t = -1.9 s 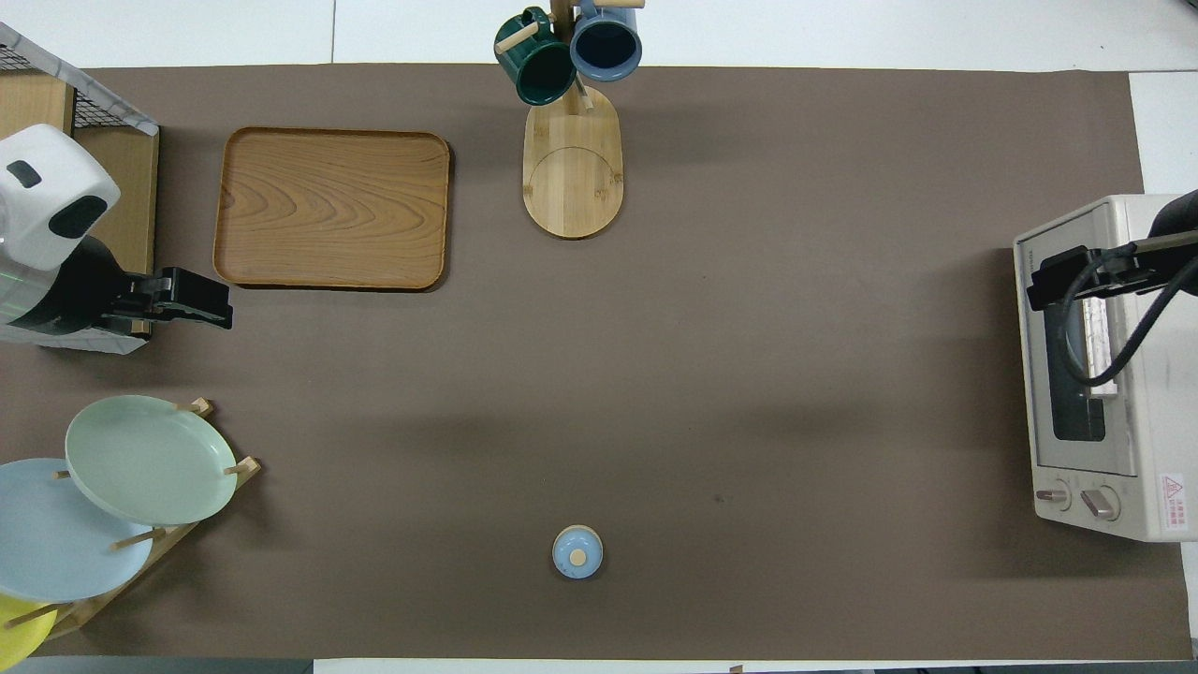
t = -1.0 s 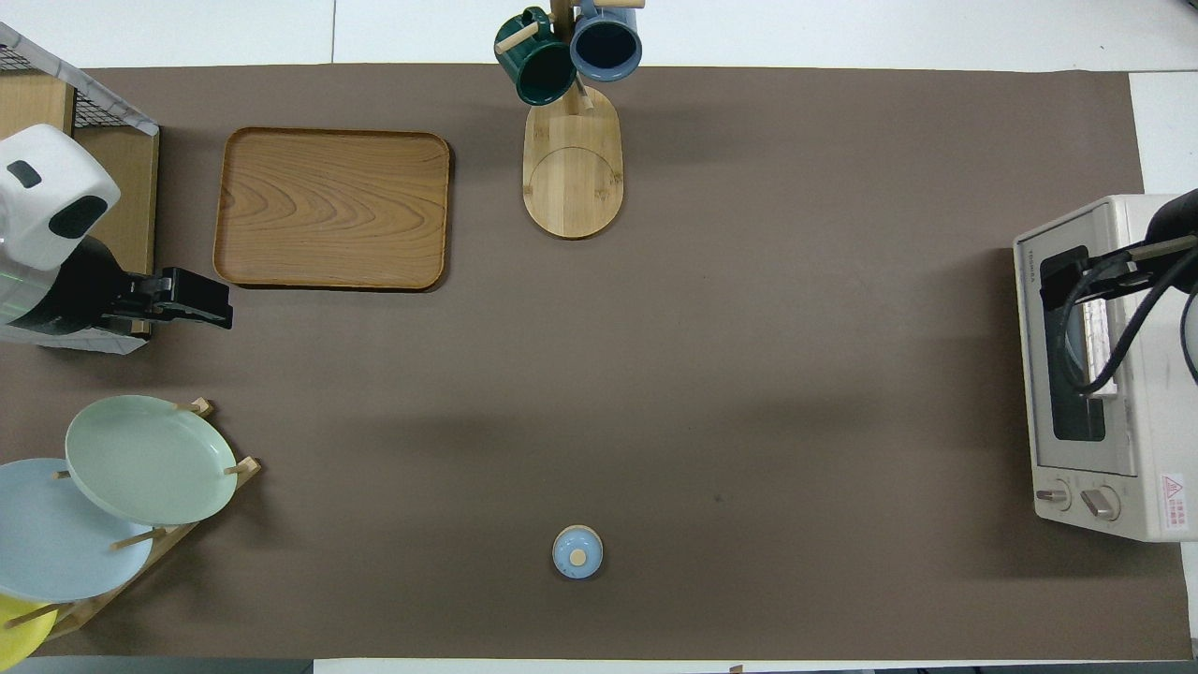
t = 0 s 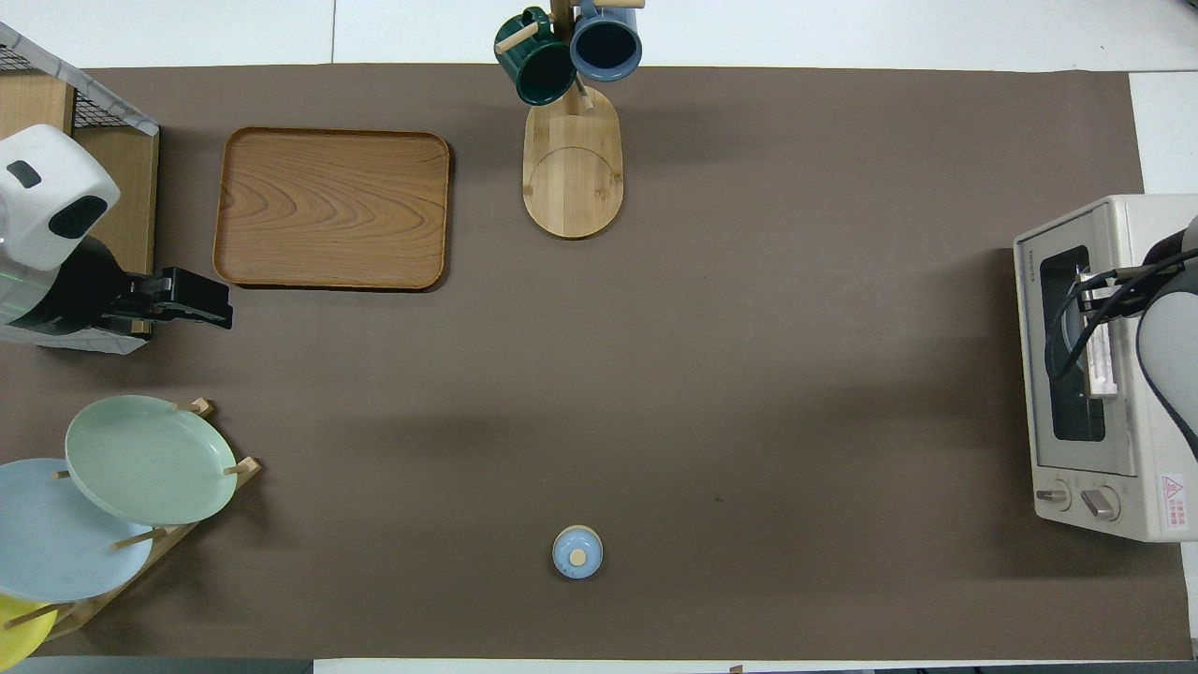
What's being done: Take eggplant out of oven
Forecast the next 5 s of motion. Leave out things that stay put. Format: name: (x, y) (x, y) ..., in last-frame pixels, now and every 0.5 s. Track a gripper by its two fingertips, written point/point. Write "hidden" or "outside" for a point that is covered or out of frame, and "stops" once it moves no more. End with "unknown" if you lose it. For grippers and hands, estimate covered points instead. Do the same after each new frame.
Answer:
toaster oven door: (1074, 341) (1074, 341) (1038, 344) (976, 352) (970, 354) (970, 354) (970, 354) (970, 354) hidden (970, 354) (970, 354)
light blue plate: hidden hidden hidden hidden hidden hidden (1030, 324) (1024, 322) hidden (728, 348) (648, 341)
dark purple eggplant: hidden hidden hidden hidden hidden hidden hidden (1016, 328) hidden (756, 350) (676, 345)
robot's right gripper: (1098, 312)/(1097, 312) (1091, 323)/(1090, 323) (1012, 327)/(1011, 327) (919, 320)/(918, 320) (911, 324)/(910, 325) (970, 315)/(921, 325) (979, 335)/(936, 343) (973, 344)/(969, 345) (872, 340)/(870, 340) (697, 365)/(695, 365) (581, 354)/(580, 355)

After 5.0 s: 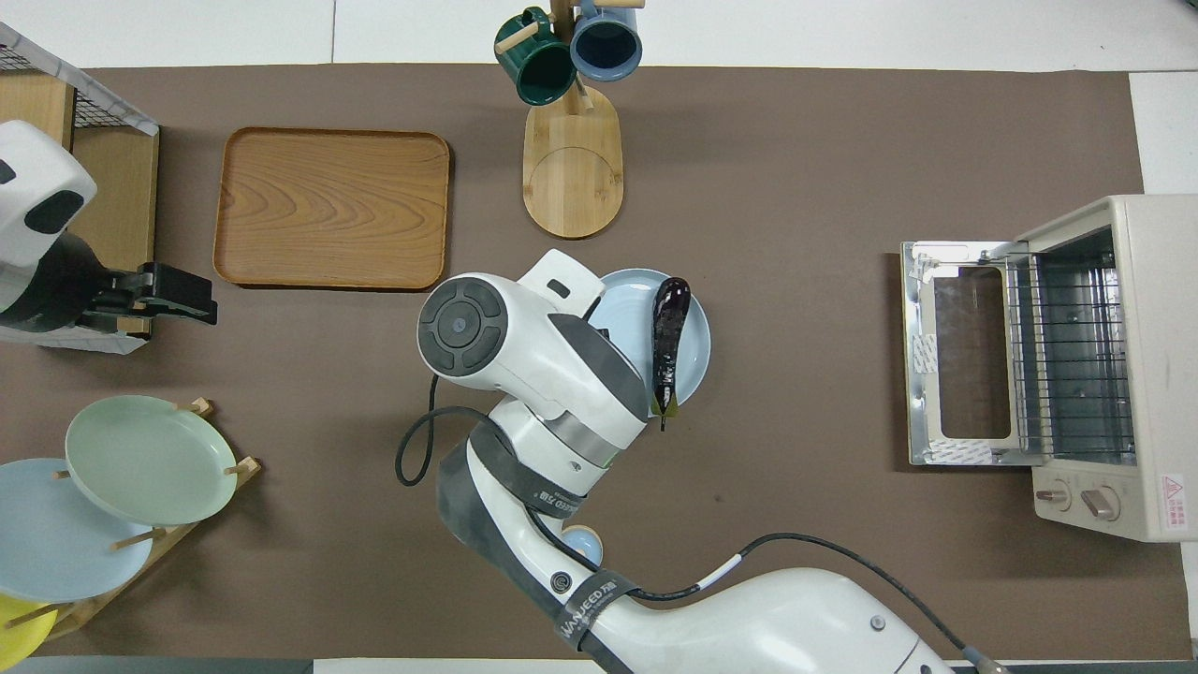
toaster oven door: (970, 354) (970, 354) (970, 354) (970, 354) (970, 354) (970, 354) (970, 354) (977, 353) hidden (1074, 341) (1074, 341)
light blue plate: (640, 341) (597, 345) (597, 348) (596, 348) (595, 348) (596, 348) (597, 348) (597, 348) (595, 341) stops
dark purple eggplant: (668, 344) (626, 348) (603, 348) (603, 348) (603, 348) (603, 348) (603, 348) (603, 348) (578, 331) (394, 218) (330, 194)
robot's left gripper: (206, 312)/(110, 320) (200, 304)/(105, 313) (199, 295)/(104, 304) (211, 282)/(115, 289) (377, 291)/(291, 286) (554, 323)/(481, 318) (637, 357)/(571, 350) (636, 360)/(584, 354) (590, 327)/(570, 327) (397, 221)/(376, 224) (343, 196)/(325, 200)
robot's right gripper: (575, 353)/(573, 353) (530, 356)/(528, 357) (550, 334)/(518, 336) (677, 306)/(676, 306) (805, 325)/(805, 325) (866, 331)/(865, 331) (891, 338)/(890, 338) (908, 336)/(907, 336) (1045, 321)/(1044, 322) (1088, 342)/(1086, 343) (1100, 312)/(1056, 321)

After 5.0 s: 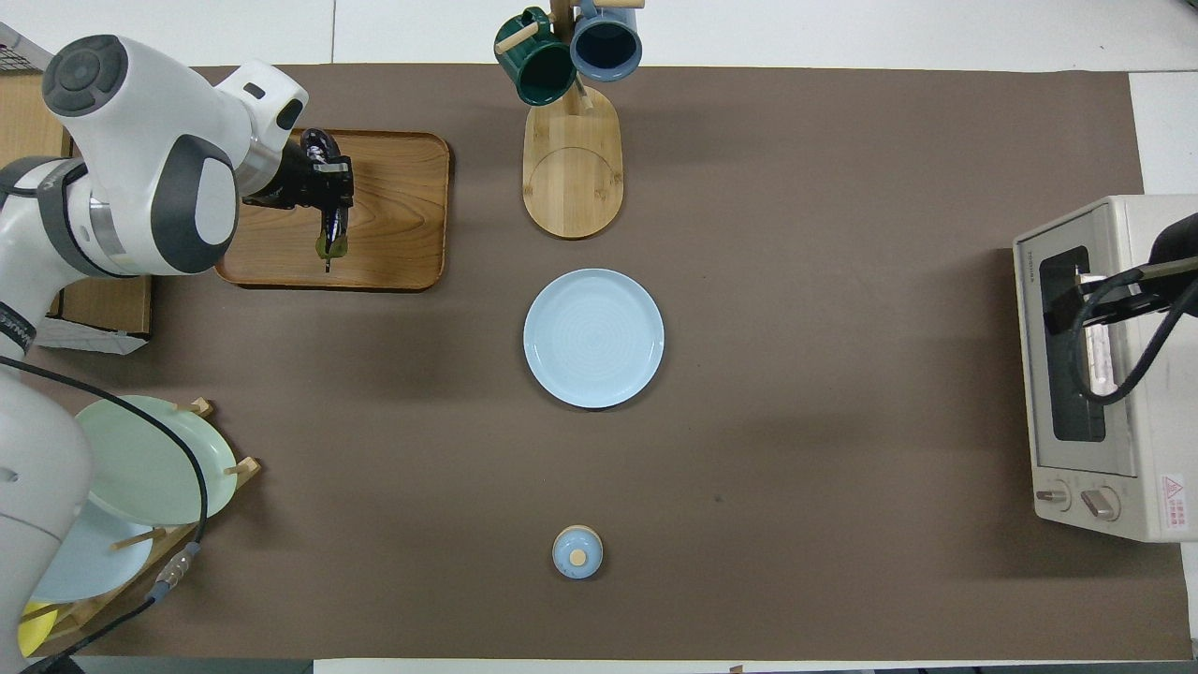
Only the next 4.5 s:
robot's left gripper: (345, 197)/(326, 201) (347, 191)/(329, 194) (344, 185)/(284, 190) (290, 178)/(217, 184) (240, 220)/(154, 224) (205, 287)/(107, 291) (214, 327)/(116, 331) (205, 320)/(106, 324) (204, 319)/(105, 325) (195, 318)/(96, 325)
robot's right gripper: (1097, 313)/(1060, 321) (1129, 304)/(1037, 324) (1122, 304)/(1025, 325) (1132, 303)/(1034, 321) (1133, 293)/(1034, 311) stops

